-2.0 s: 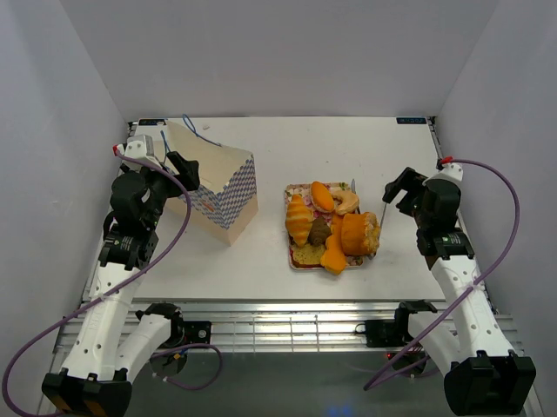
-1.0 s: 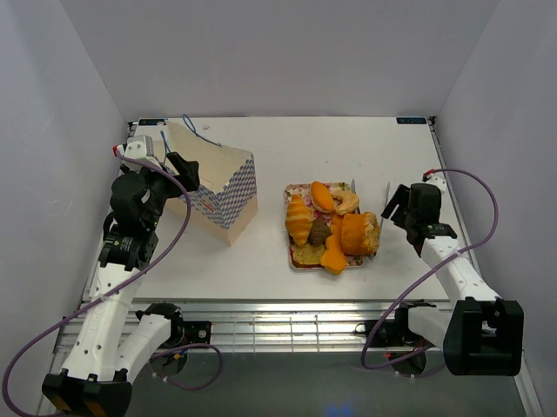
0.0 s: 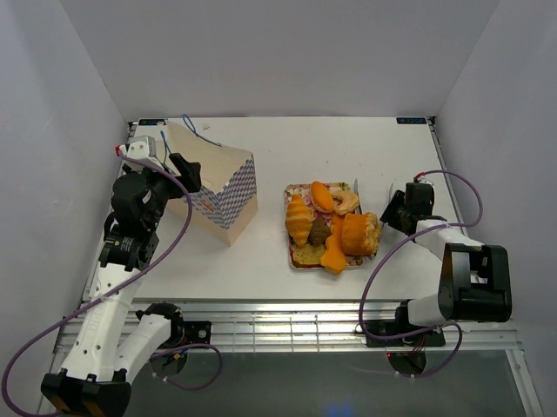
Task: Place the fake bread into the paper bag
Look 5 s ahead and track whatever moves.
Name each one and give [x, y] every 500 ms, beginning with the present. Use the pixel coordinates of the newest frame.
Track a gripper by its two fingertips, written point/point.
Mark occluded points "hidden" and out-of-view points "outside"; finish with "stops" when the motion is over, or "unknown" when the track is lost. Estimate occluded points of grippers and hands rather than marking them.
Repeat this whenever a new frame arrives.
metal tongs: [372, 217] [380, 216] [389, 208] stops
robot's right gripper: [384, 216]/[395, 222] [392, 217]/[394, 218] [401, 209]/[402, 210] [402, 203]/[416, 210] [394, 194]/[417, 204] [384, 204]/[408, 211] [382, 211]/[406, 219] [383, 208]/[405, 215] [383, 208]/[406, 216] [386, 210]/[405, 216] [383, 215]/[401, 220]

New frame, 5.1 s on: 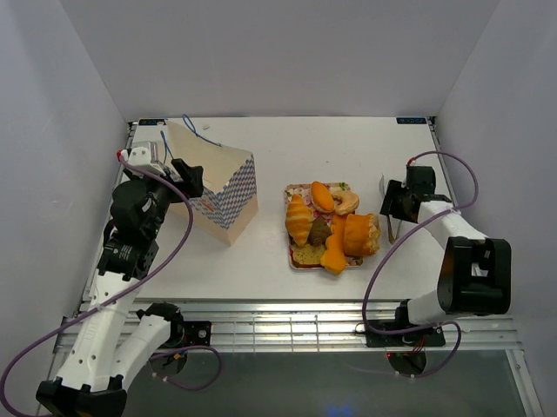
metal tongs: [393, 207] [397, 200] [392, 200] [396, 221] [400, 237] [397, 247] [393, 257] [390, 257] [388, 246] [387, 219] [370, 182]
thick orange bread loaf: [361, 235] [361, 235] [361, 235] [361, 235] [361, 235] [361, 235] [360, 234] [359, 233] [357, 221] [352, 188] [328, 151]
robot's left gripper: [170, 169]/[201, 166] [170, 169]/[200, 167] [170, 170]/[201, 168] [171, 170]/[201, 168] [171, 170]/[201, 168] [171, 170]/[201, 168] [171, 170]/[201, 168] [171, 170]/[201, 168] [171, 170]/[201, 168] [168, 171]/[198, 167] [159, 173]/[189, 166]
robot's right gripper: [384, 211]/[402, 216] [389, 202]/[408, 206] [382, 200]/[399, 203] [385, 222]/[401, 224] [388, 237]/[403, 240] [385, 250]/[400, 252] [382, 259]/[396, 261] [379, 259]/[388, 261] [380, 252]/[387, 253] [379, 220]/[384, 221] [367, 183]/[371, 183]

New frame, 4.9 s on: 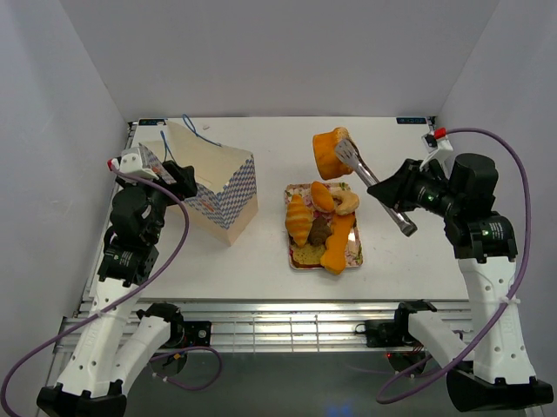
metal tongs: [374, 185] [344, 164] [295, 159] [270, 167] [262, 165] [259, 160] [269, 156] [318, 188] [351, 215] [358, 224] [358, 228]
thick orange bread loaf: [334, 154] [290, 133] [228, 134] [209, 151] [212, 163] hidden [215, 180] [216, 185] stops
blue checkered paper bag: [205, 183] [205, 183] [205, 183] [205, 183] [205, 183] [210, 175] stops
robot's right gripper: [369, 188]/[373, 188] [339, 169]/[342, 167] [294, 166]/[297, 163] [266, 176]/[268, 174] [260, 173]/[265, 169] [257, 171]/[264, 165] [263, 164]/[271, 158] [309, 193]/[320, 189] [345, 218]/[360, 217] [349, 230]/[365, 229] [351, 232]/[367, 232]

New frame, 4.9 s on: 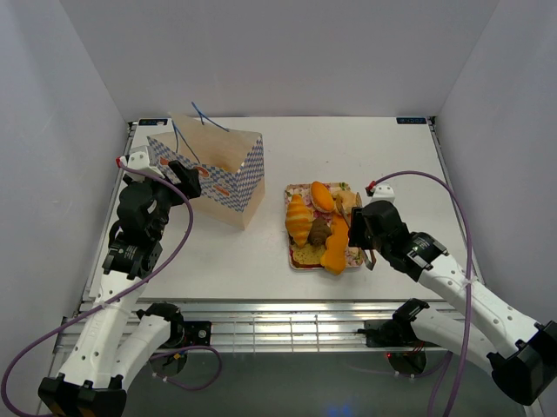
metal tongs: [358, 228] [361, 228] [363, 228] [363, 229] [363, 223] [364, 216] [353, 188] [316, 164] [268, 173] [256, 166] [275, 173]
pale crescent bread: [346, 202] [346, 202] [345, 202] [343, 203] [342, 196] [341, 189] [321, 157] [270, 131] [218, 150] [214, 153] hidden
robot's right gripper: [350, 232]/[366, 232] [353, 231]/[368, 231] [355, 229]/[366, 231] [357, 231]/[363, 232] [357, 229]/[361, 230] [358, 216]/[362, 217] [353, 189]/[357, 189] [314, 169]/[317, 167] [265, 178]/[268, 176] [254, 173]/[259, 169] [253, 167]/[262, 161]

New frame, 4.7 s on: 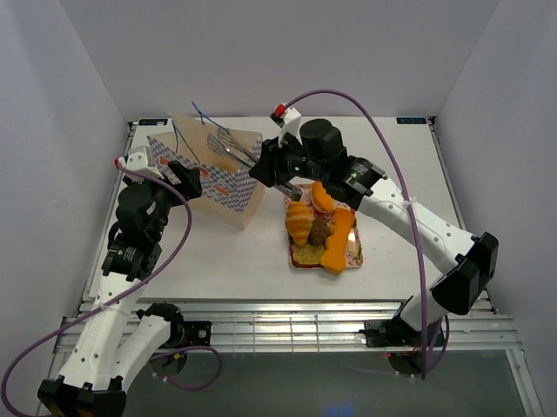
metal tongs: [252, 163] [286, 178] [319, 201] [330, 230] [329, 240] [325, 243] [325, 238] [325, 215] [299, 174] [266, 154] [243, 150]
striped orange croissant: [298, 220] [298, 220] [298, 220] [298, 220] [298, 220] [298, 220] [298, 212] [295, 184] [260, 139] [221, 122] [200, 127]
robot's right gripper: [250, 172]/[259, 166] [264, 165]/[275, 158] [315, 210]/[326, 205] [326, 241]/[340, 237] [321, 245]/[338, 240] [317, 248]/[335, 243] [318, 247]/[330, 244] [322, 223]/[332, 220] [297, 175]/[308, 169] [259, 164]/[267, 156] [240, 159]/[248, 151]

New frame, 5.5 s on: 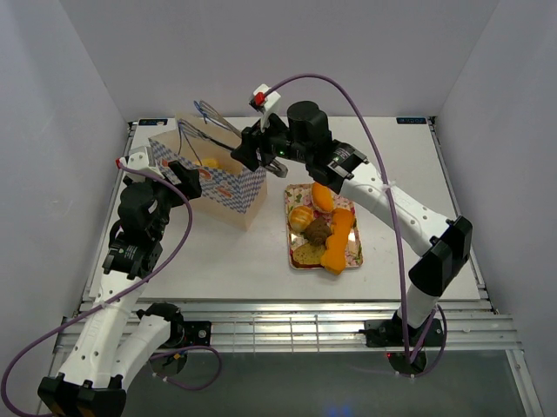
metal tongs: [233, 142] [269, 147] [315, 191] [333, 213] [339, 216] [337, 224] [335, 216] [333, 190] [320, 175] [300, 166] [274, 164]
oval orange bun: [322, 196] [322, 196] [322, 196] [322, 196] [322, 196] [322, 196] [320, 187] [314, 157] [293, 139] [267, 131] [238, 136]
robot's right gripper: [231, 153]/[244, 141] [264, 159]/[279, 146] [312, 206]/[328, 197] [324, 219]/[341, 214] [329, 224]/[347, 220] [327, 227]/[343, 224] [328, 225]/[341, 223] [327, 195]/[339, 192] [317, 185]/[328, 181] [295, 172]/[305, 165] [269, 173]/[280, 163]

